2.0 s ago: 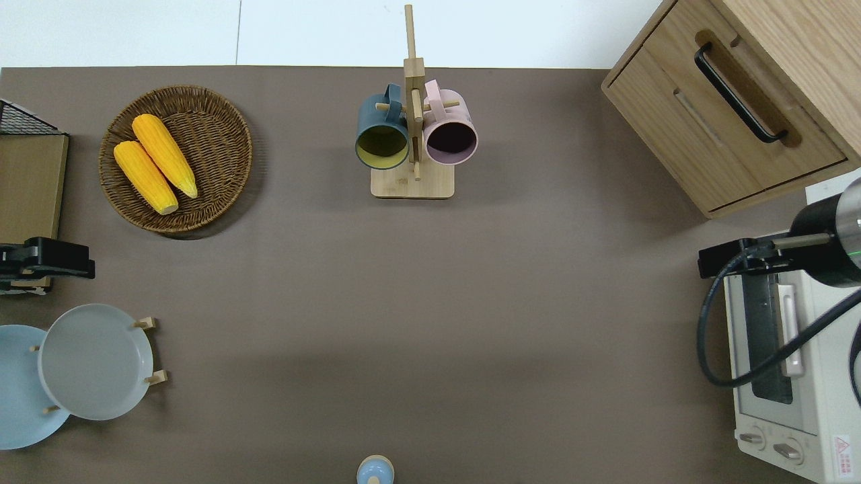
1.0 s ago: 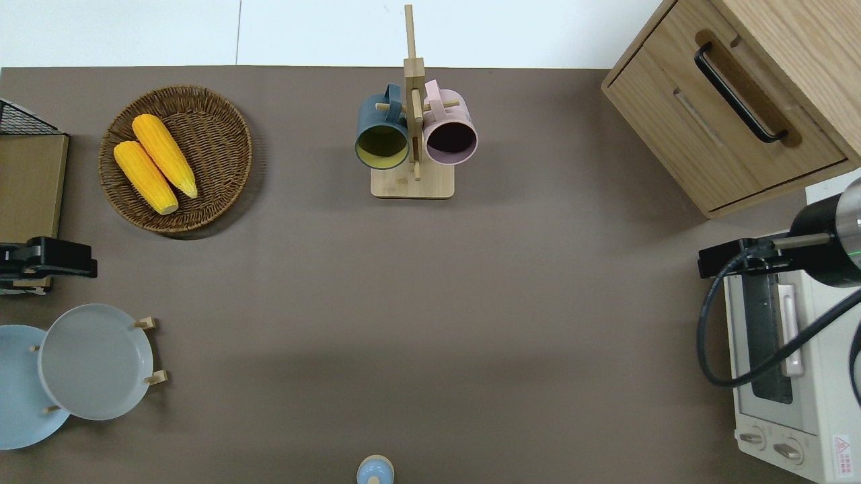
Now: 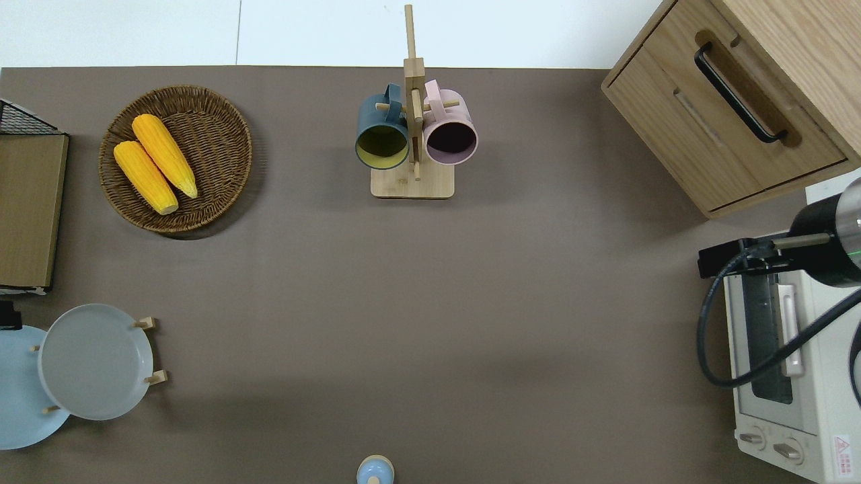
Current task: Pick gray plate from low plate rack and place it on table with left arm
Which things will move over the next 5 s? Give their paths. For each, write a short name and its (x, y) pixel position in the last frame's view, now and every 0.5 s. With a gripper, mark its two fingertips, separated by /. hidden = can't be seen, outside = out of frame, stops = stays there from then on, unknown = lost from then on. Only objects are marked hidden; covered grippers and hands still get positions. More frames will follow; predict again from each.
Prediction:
gray plate: (95, 362) (95, 362) (95, 362) (96, 362) (93, 362) (74, 362) (55, 363) (33, 365) (35, 357) (79, 343) (137, 336)
robot's left gripper: (16, 321)/outside (51, 347)/outside (78, 367)/(15, 385) (94, 368)/(47, 382) (80, 373)/(68, 376) (65, 371)/(59, 372) (38, 375)/(31, 377) (7, 380)/outside outside (54, 355)/(47, 358) (113, 346)/(107, 349)

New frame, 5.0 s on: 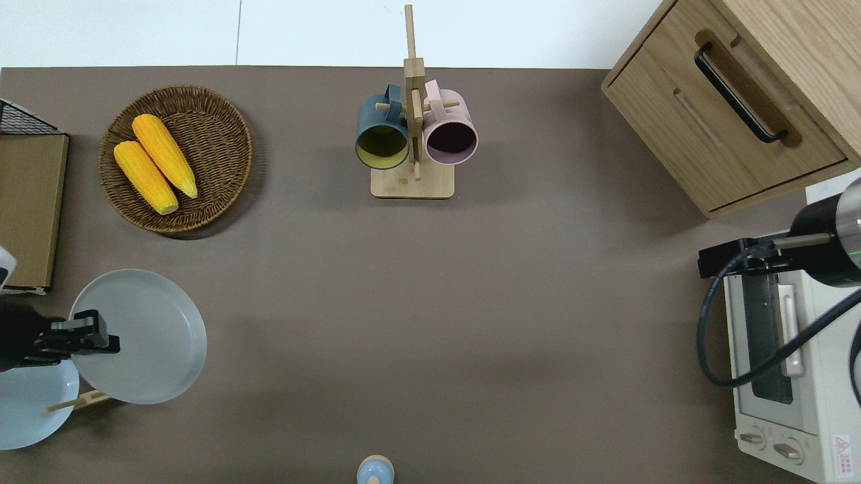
gray plate: (137, 336) (174, 344) (197, 343) (215, 342) (231, 340) (235, 337) (237, 337) (223, 340) (221, 340) (214, 338) (214, 336)
robot's left gripper: (113, 346)/(107, 349) (155, 352)/(149, 354) (177, 352)/(171, 354) (199, 349)/(194, 351) (213, 347)/(208, 349) (218, 344)/(213, 346) (227, 341)/(207, 348) (235, 333)/(189, 350) (230, 334)/(182, 350) (213, 335)/(160, 348) (182, 307)/(123, 320)

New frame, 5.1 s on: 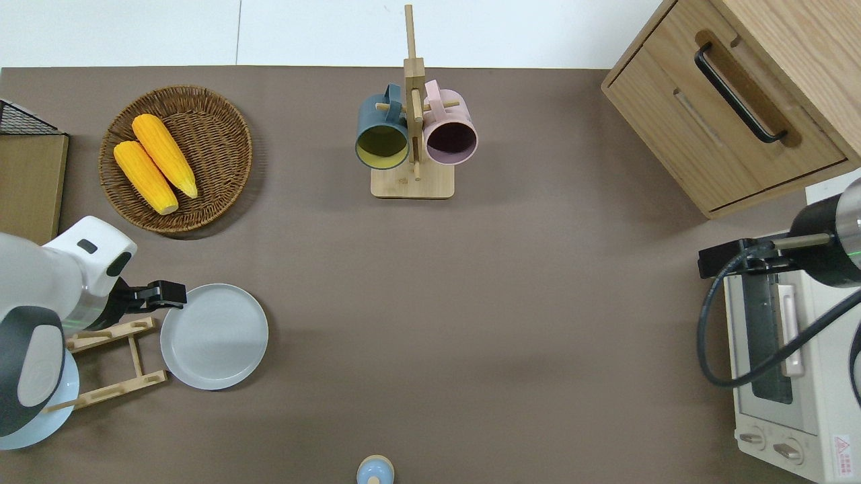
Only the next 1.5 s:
robot's left gripper: (178, 303)/(118, 317) (116, 270)/(42, 288) (93, 277)/(13, 295) (110, 280)/(32, 291)

